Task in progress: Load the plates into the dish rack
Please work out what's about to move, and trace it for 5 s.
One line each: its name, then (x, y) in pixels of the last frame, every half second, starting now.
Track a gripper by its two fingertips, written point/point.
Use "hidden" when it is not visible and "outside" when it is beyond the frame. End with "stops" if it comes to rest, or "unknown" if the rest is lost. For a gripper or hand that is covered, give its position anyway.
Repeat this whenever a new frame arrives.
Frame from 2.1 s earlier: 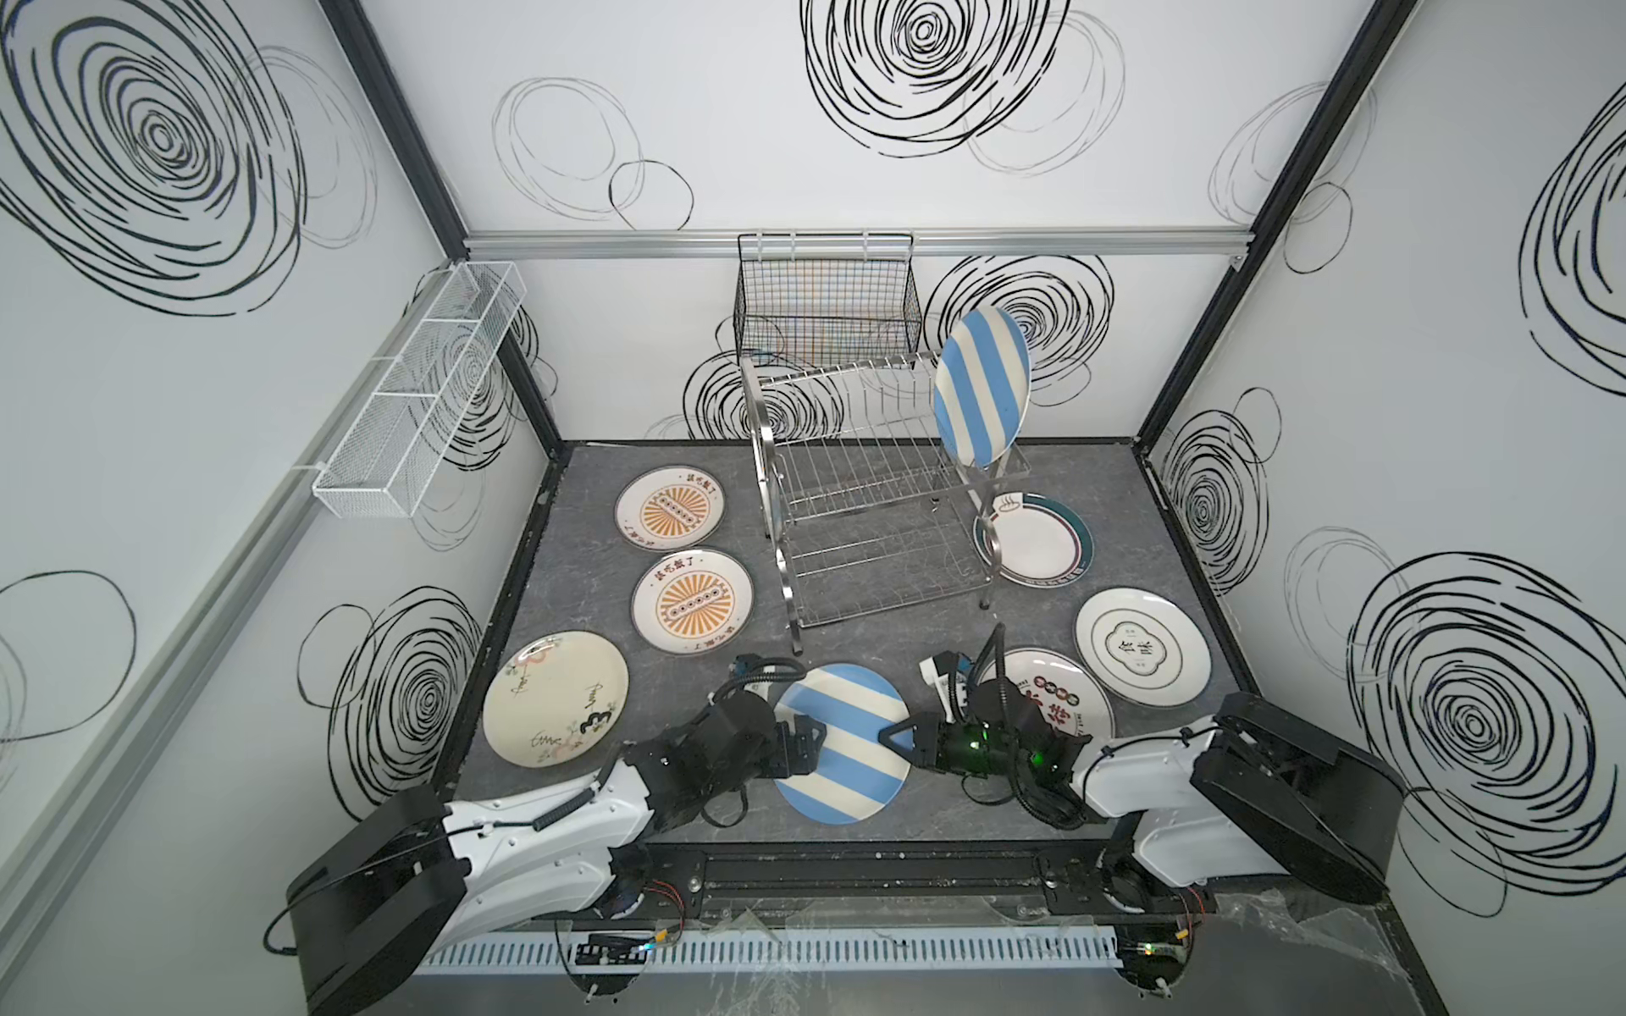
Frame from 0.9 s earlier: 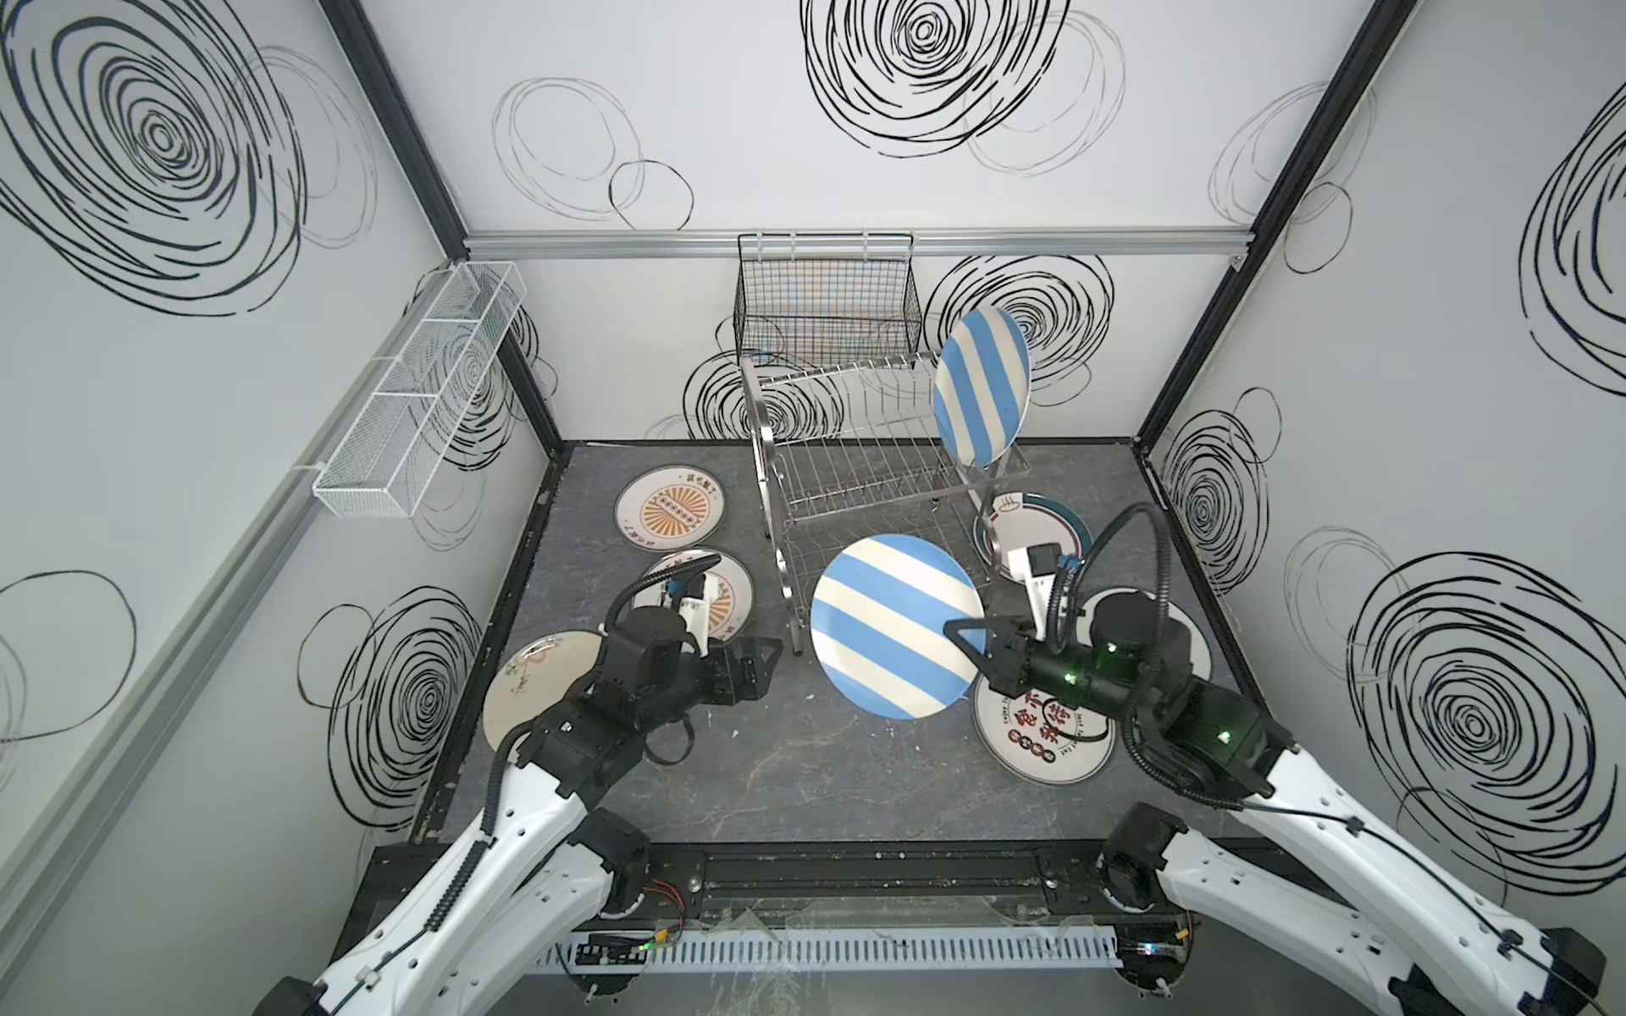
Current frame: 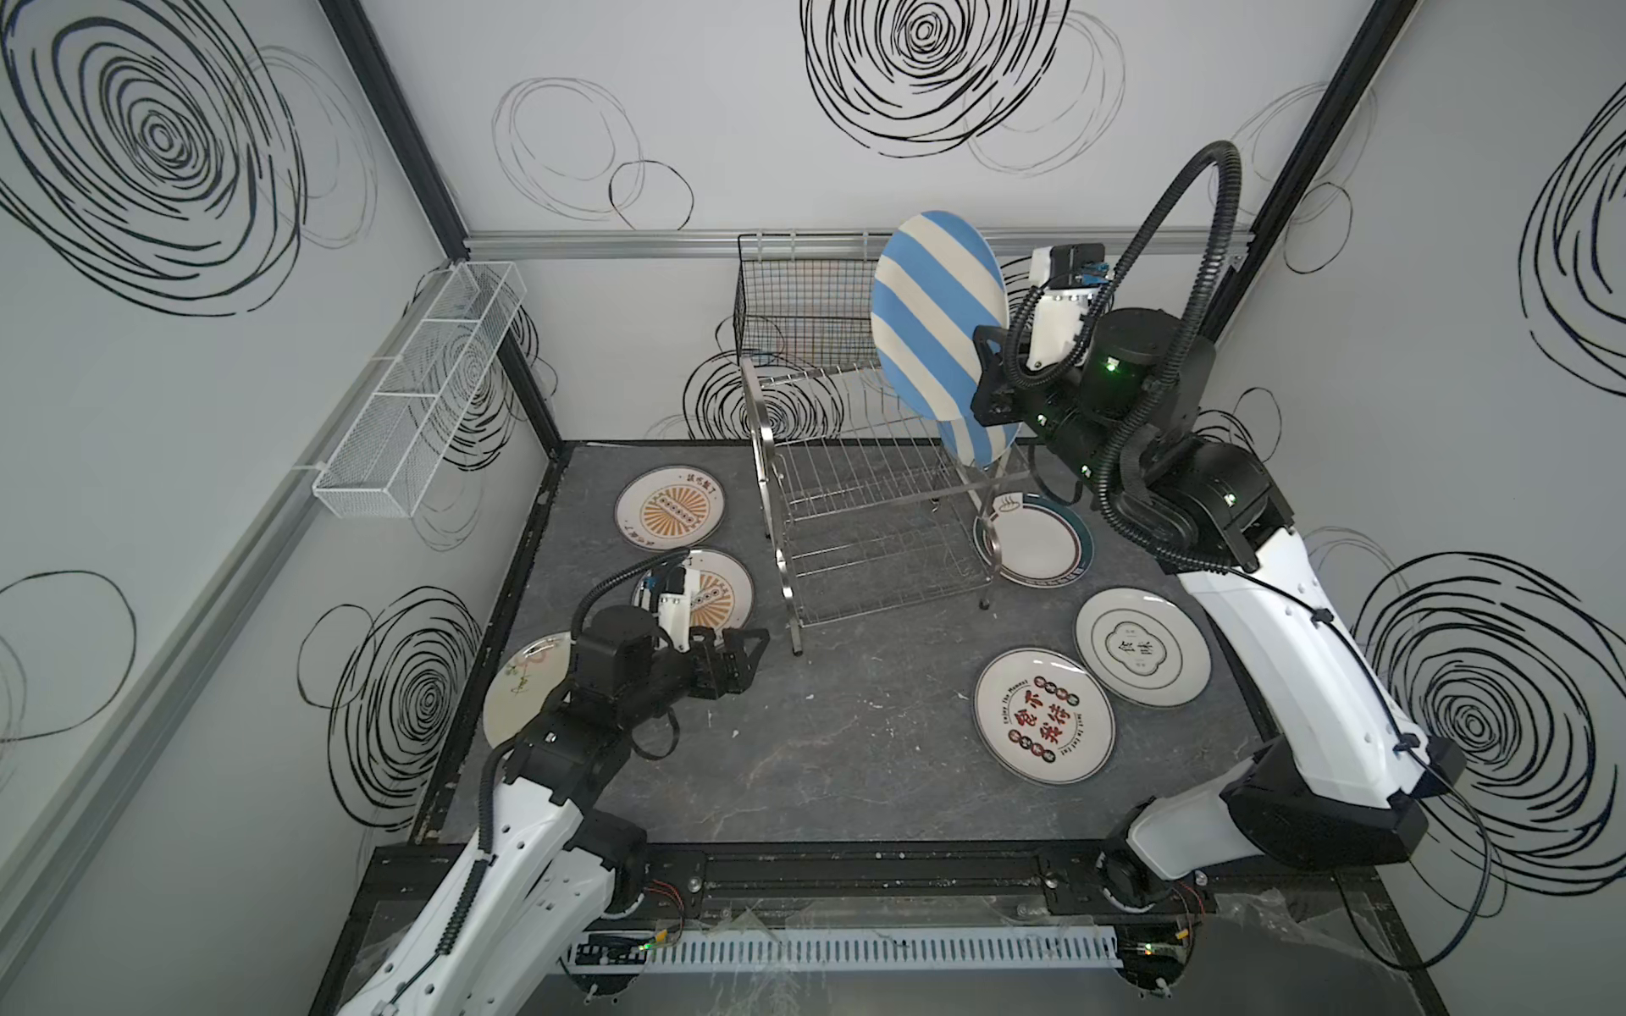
blue and white striped plate: (940, 320) (959, 356) (967, 359) (966, 362) (963, 370) (959, 378) (961, 386) stops
robot's left gripper: (715, 632)/(767, 635) (714, 633)/(764, 632) (710, 629)/(758, 626) (710, 630)/(758, 627) (710, 631)/(759, 627) (711, 631)/(759, 628) (710, 631)/(758, 627) (707, 631)/(756, 626) (689, 633)/(742, 625) (654, 648)/(716, 630) (640, 671)/(704, 648)
robot's right gripper: (982, 331)/(989, 330) (987, 368)/(993, 368) (998, 368)/(1004, 368) (995, 366)/(1002, 366) (987, 381)/(993, 381) (982, 388)/(988, 388) (971, 384)/(992, 384) (965, 355)/(1018, 355) (984, 378)/(1053, 373) (928, 576)/(987, 553) (913, 700)/(961, 671)

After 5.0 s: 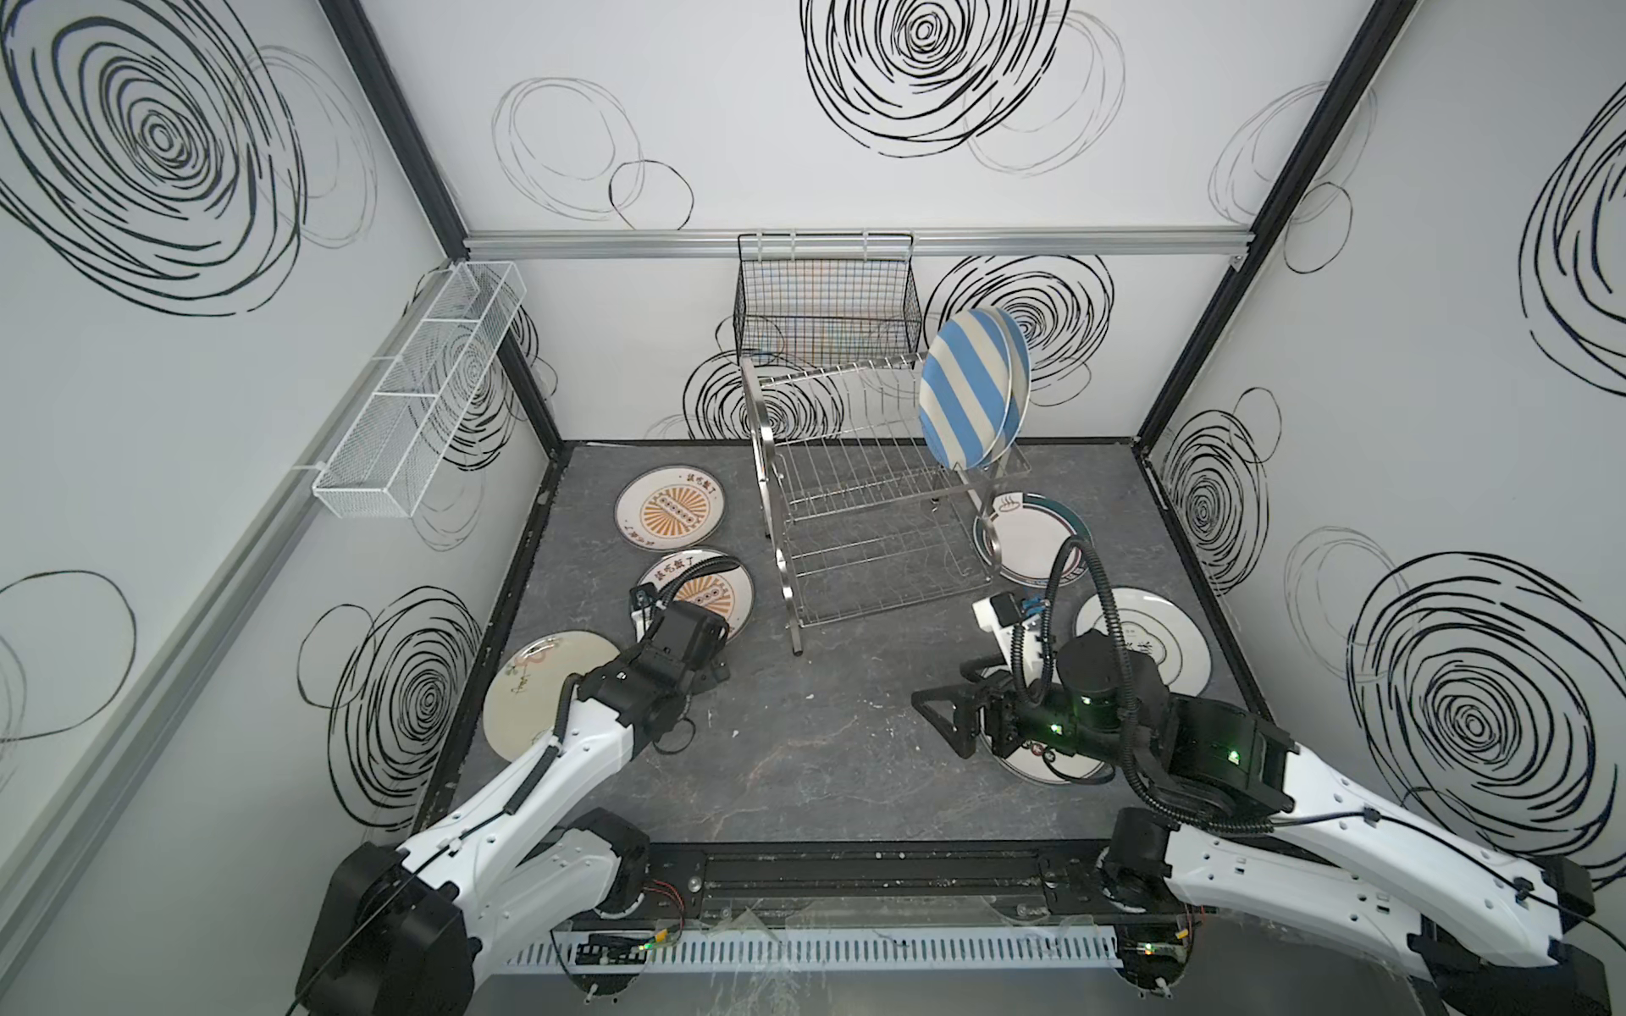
cream floral plate: (556, 698) (556, 698) (558, 699) (579, 704) (651, 718) (682, 725) (686, 726) (687, 726) (703, 724) (731, 721) (738, 721)
robot's left gripper: (640, 671)/(704, 648) (603, 692)/(663, 660) (602, 709)/(659, 672) (636, 700)/(689, 662) (715, 719)/(765, 686) (770, 687)/(830, 668) (609, 690)/(665, 649) (600, 713)/(651, 668) (622, 721)/(672, 678) (661, 727)/(710, 690) (665, 726)/(718, 692)
robot's right gripper: (913, 700)/(961, 671) (928, 705)/(974, 680) (930, 704)/(976, 679) (923, 699)/(971, 675) (919, 697)/(967, 672) (906, 719)/(954, 697) (889, 736)/(930, 717) (885, 738)/(924, 719) (874, 742)/(912, 724) (851, 741)/(890, 728) (823, 746)/(857, 736)

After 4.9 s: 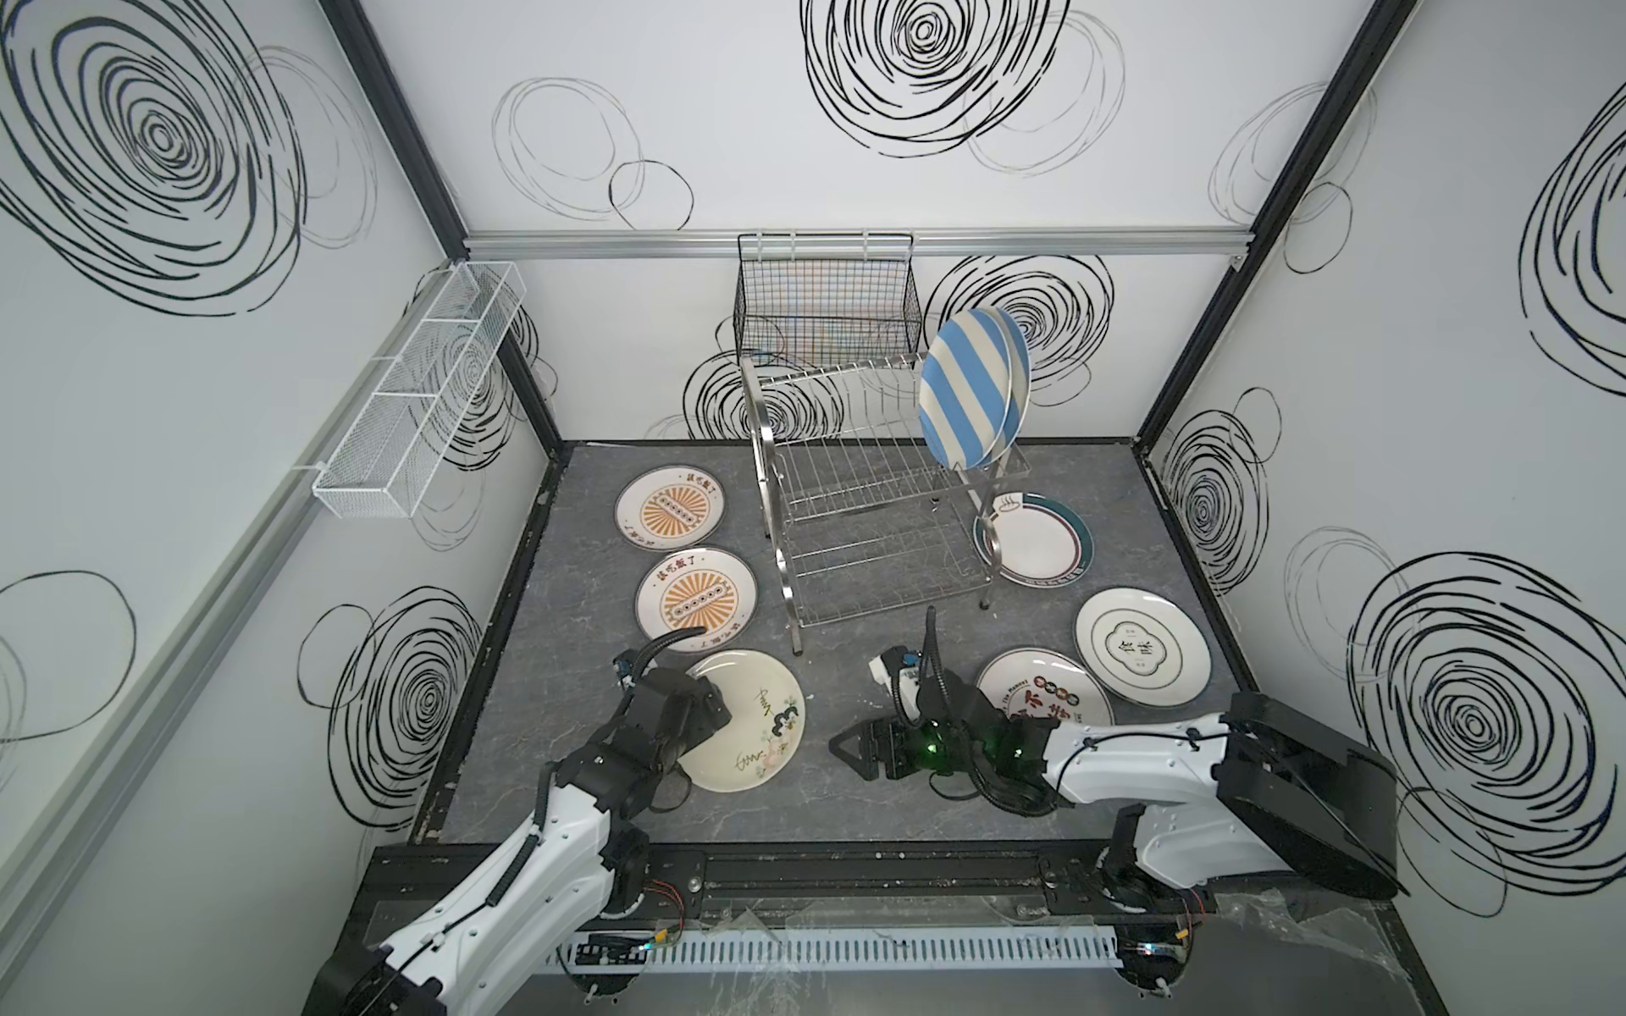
cream floral plate: (737, 721) (742, 719) (745, 717) (749, 714) (763, 718) (793, 726) (861, 696) (891, 583) (911, 461) (929, 365) (952, 348)
robot's left gripper: (666, 727)/(717, 692) (672, 719)/(726, 690) (682, 715)/(735, 689) (681, 724)/(735, 699) (686, 730)/(740, 708) (703, 679)/(760, 661) (700, 636)/(761, 632) stops
robot's right gripper: (830, 748)/(864, 738) (808, 729)/(834, 725) (790, 720)/(809, 720) (792, 710)/(801, 712) (798, 706)/(802, 707) (843, 714)/(846, 714) (915, 686)/(919, 685) (974, 580)/(979, 579) (976, 453)/(983, 452) (989, 362)/(997, 362) (1006, 353)/(1014, 352)

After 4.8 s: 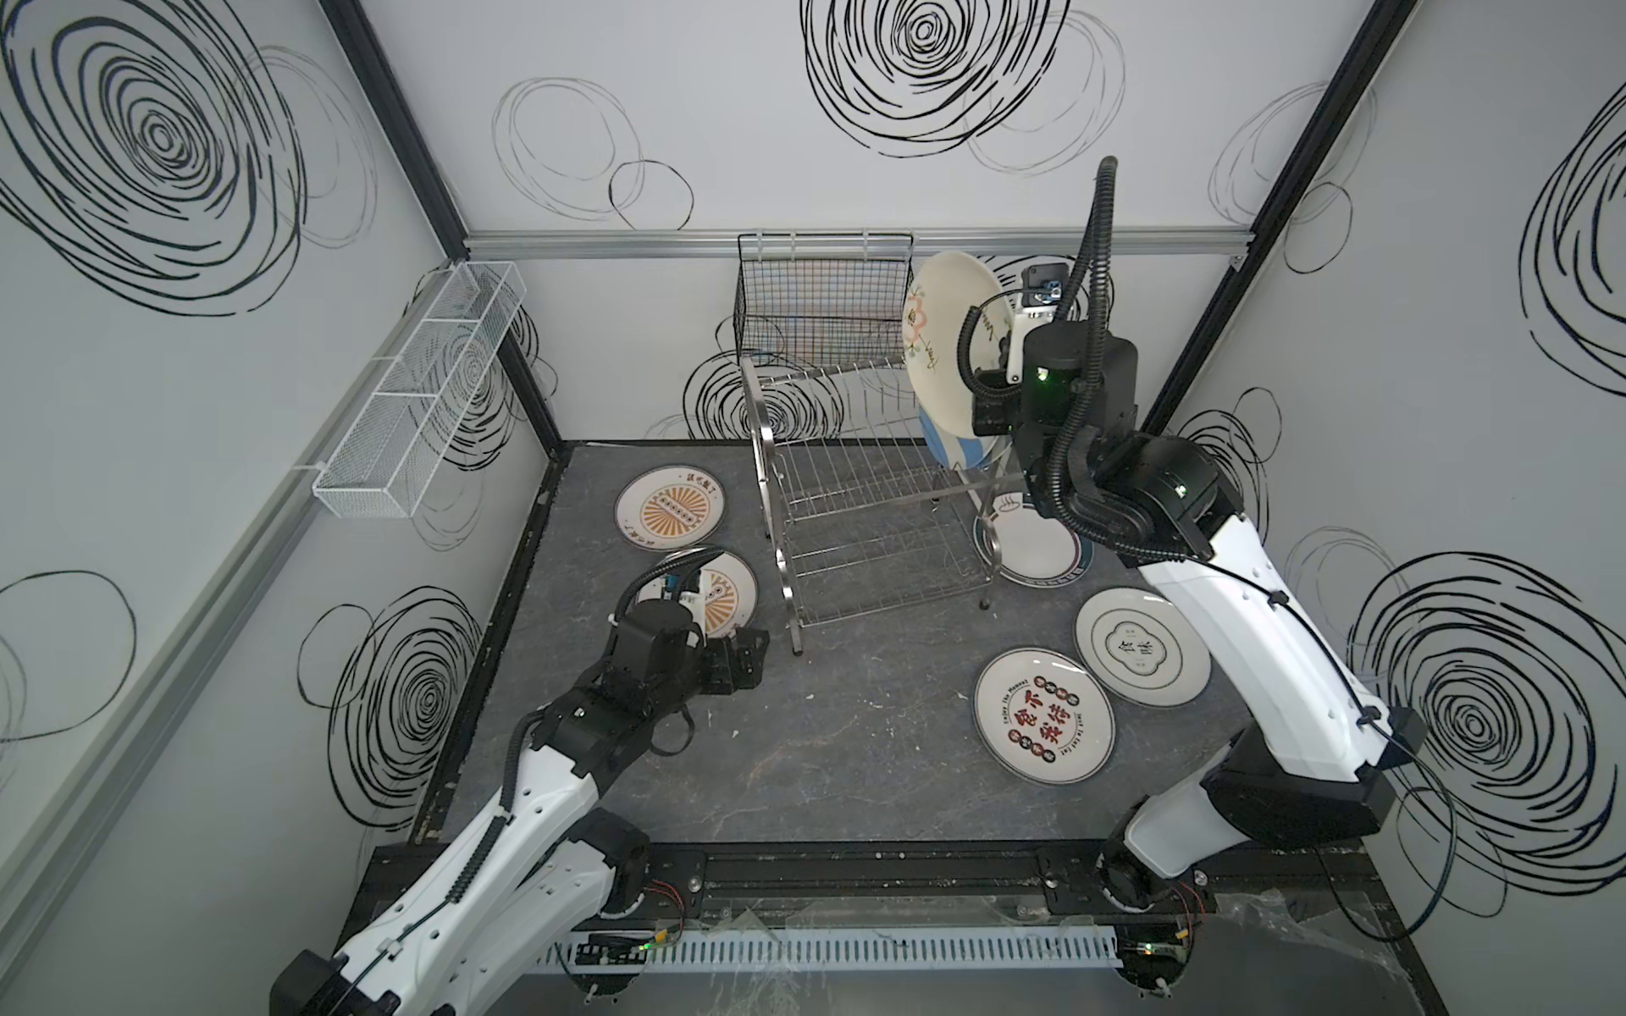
cream floral plate: (955, 345) (948, 353) (942, 357) (941, 361) (938, 367) (934, 384) (941, 392) stops
robot's left gripper: (707, 637)/(766, 636) (708, 637)/(767, 637) (707, 637)/(765, 635) (708, 636)/(766, 635) (709, 634)/(767, 633) (709, 634)/(767, 633) (710, 634)/(767, 633) (709, 633)/(765, 632) (704, 631)/(762, 629) (687, 632)/(748, 623) (688, 614)/(749, 601)
robot's right gripper: (1011, 349)/(1019, 348) (997, 357)/(1005, 357) (985, 364)/(992, 364) (977, 369)/(984, 368) (981, 368)/(988, 368) (966, 379)/(973, 379) (960, 367)/(982, 368) (957, 343)/(989, 345) (945, 347)/(1003, 346) (930, 573)/(994, 538) (914, 701)/(959, 673)

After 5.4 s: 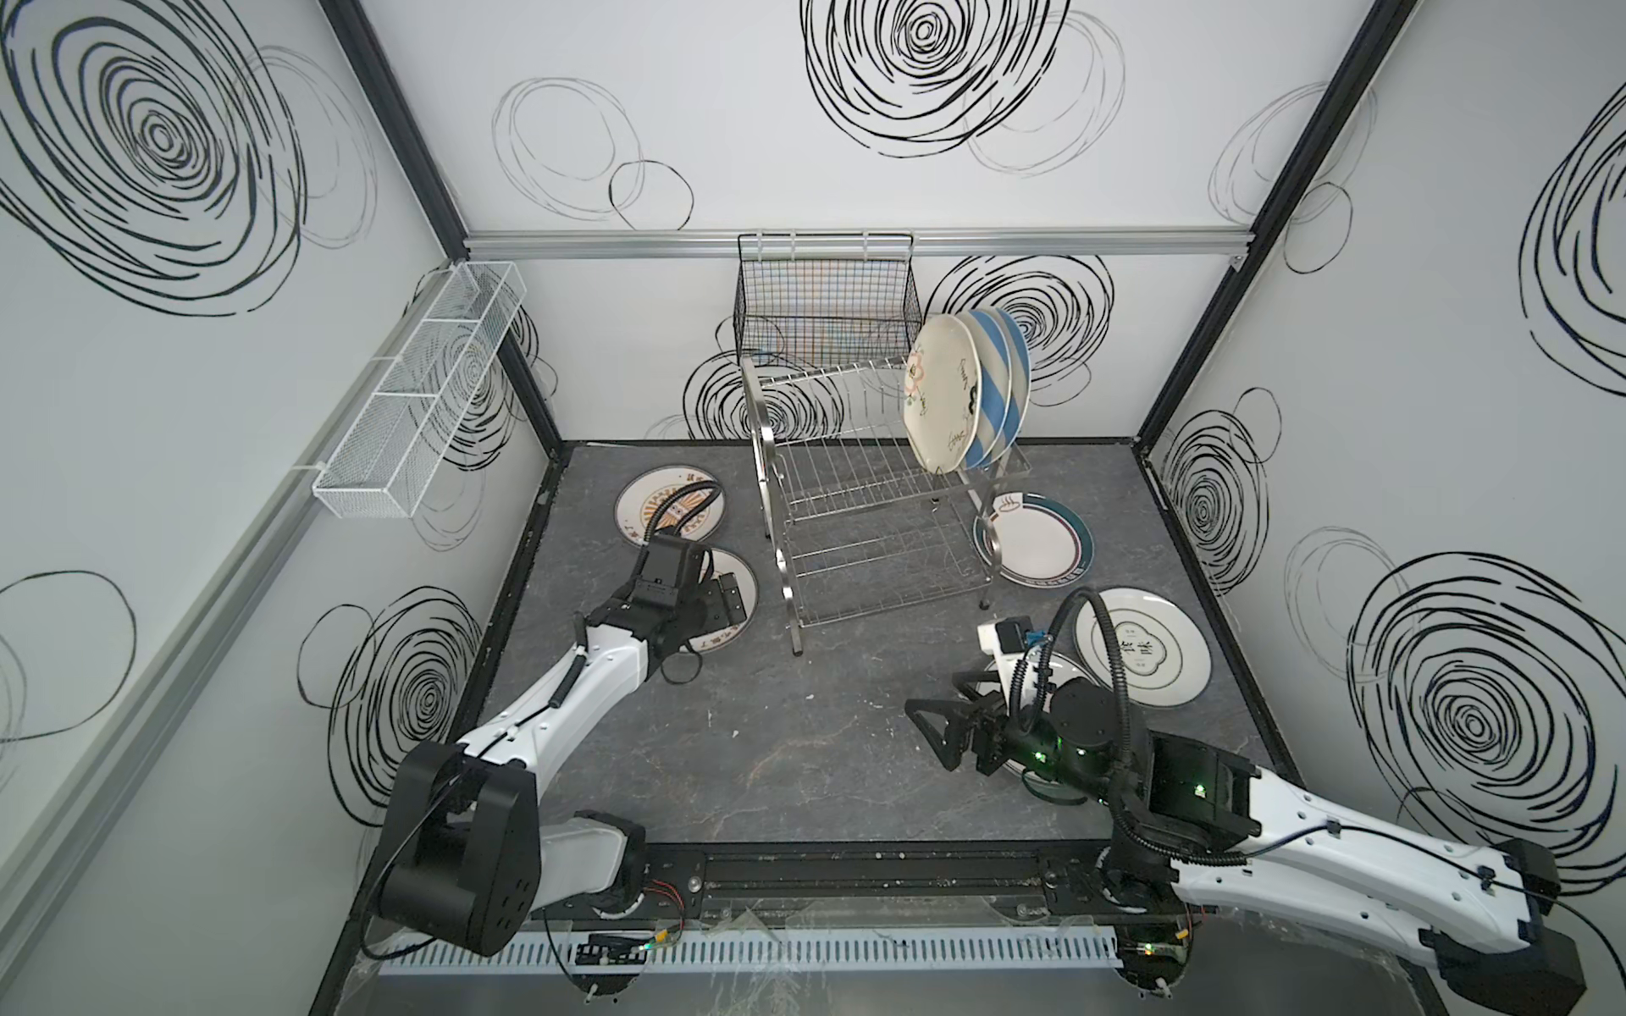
white plate with orange sunburst: (696, 599) (696, 599) (696, 599) (694, 605) (694, 640) (714, 696) (719, 704) (719, 704) (738, 710) (772, 715) (784, 718)
robot's left gripper: (676, 614)/(735, 595) (689, 615)/(743, 595) (690, 622)/(743, 603) (689, 637)/(742, 617) (707, 681)/(760, 661) (751, 730)/(804, 713) (692, 634)/(750, 609) (648, 660)/(704, 634) (676, 676)/(728, 650) (709, 696)/(762, 674) (721, 700)/(774, 682)
robot's right gripper: (906, 707)/(952, 681) (908, 711)/(953, 686) (911, 712)/(956, 688) (912, 712)/(957, 688) (922, 709)/(965, 687) (952, 701)/(996, 687) (892, 720)/(938, 705) (853, 737)/(897, 723) (843, 736)/(886, 724) (830, 746)/(868, 740) (837, 723)/(861, 724)

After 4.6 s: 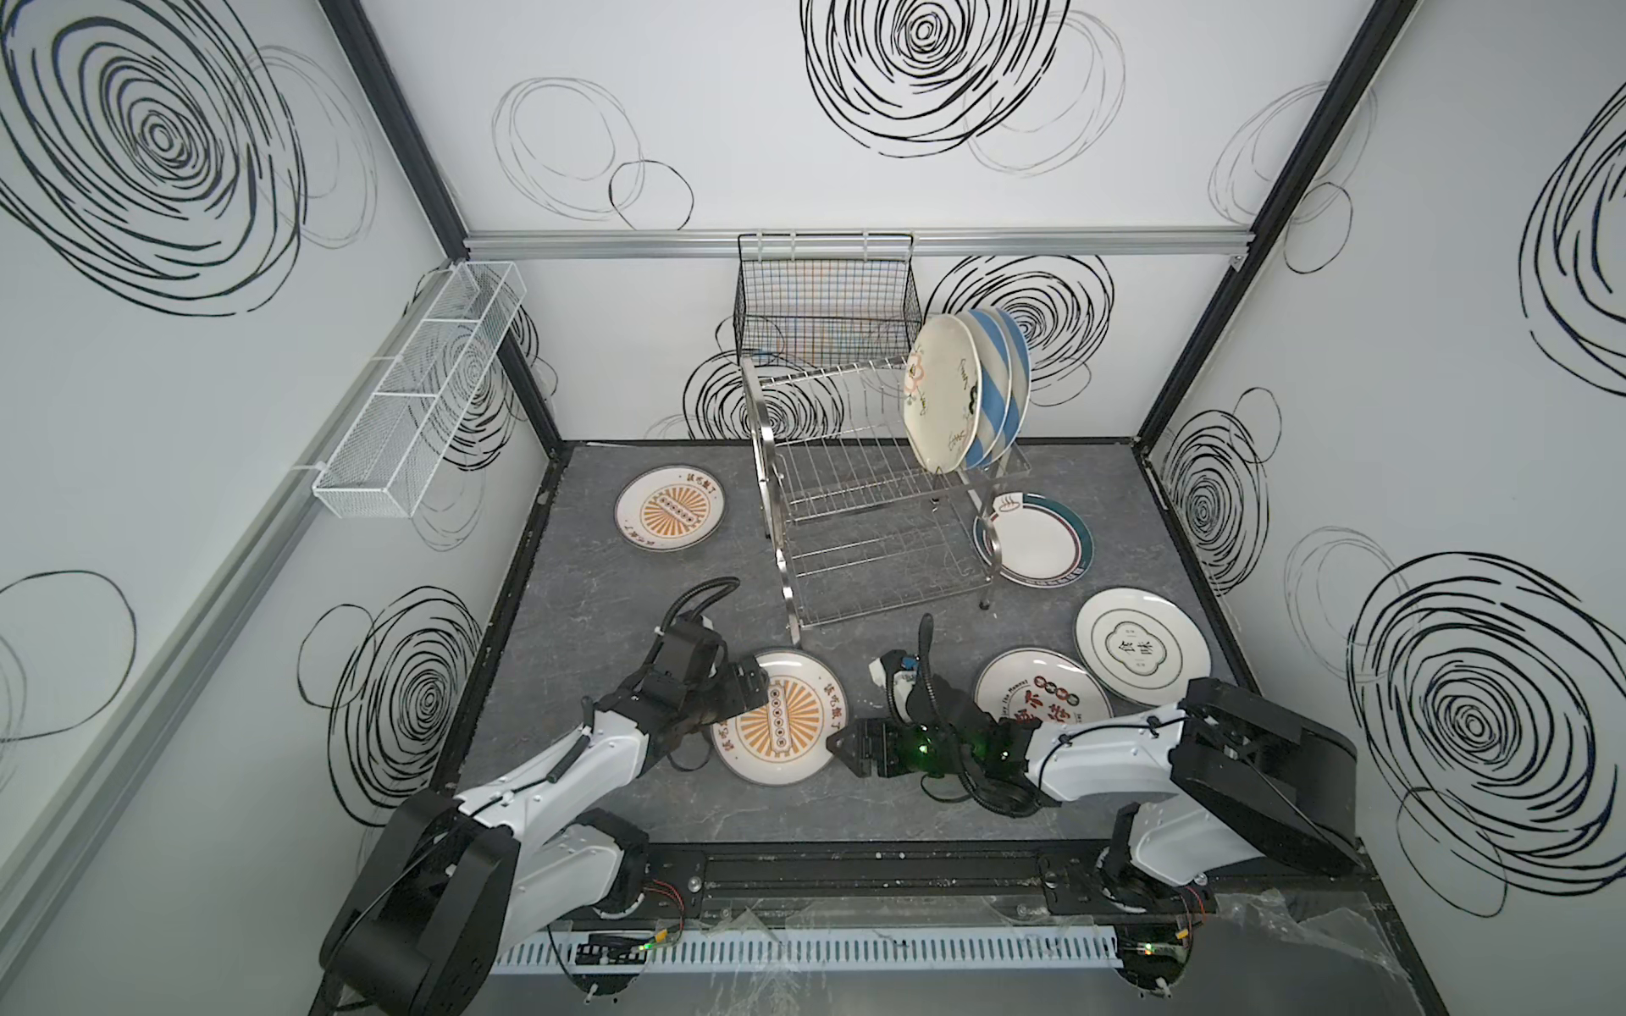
white plate with orange sunburst: (780, 716) (785, 719) (790, 719) (816, 716) (869, 689) (898, 622) (900, 518) (901, 371) (938, 359) (931, 353) (911, 364)
robot's left gripper: (714, 698)/(767, 677) (724, 702)/(777, 685) (729, 706)/(784, 693) (733, 708)/(790, 699) (701, 651)/(759, 639) (696, 639)/(756, 635) (696, 638)/(756, 635) (686, 630)/(743, 623) (688, 627)/(742, 618) stops
robot's right gripper: (828, 742)/(865, 738) (836, 725)/(858, 726) (835, 722)/(846, 722) (858, 717)/(861, 717) (926, 681)/(930, 681) (965, 632)/(969, 630) (969, 523)/(975, 521) (968, 367)/(976, 366) (993, 376)/(1001, 376) (973, 372)/(980, 373) (955, 374)/(962, 374)

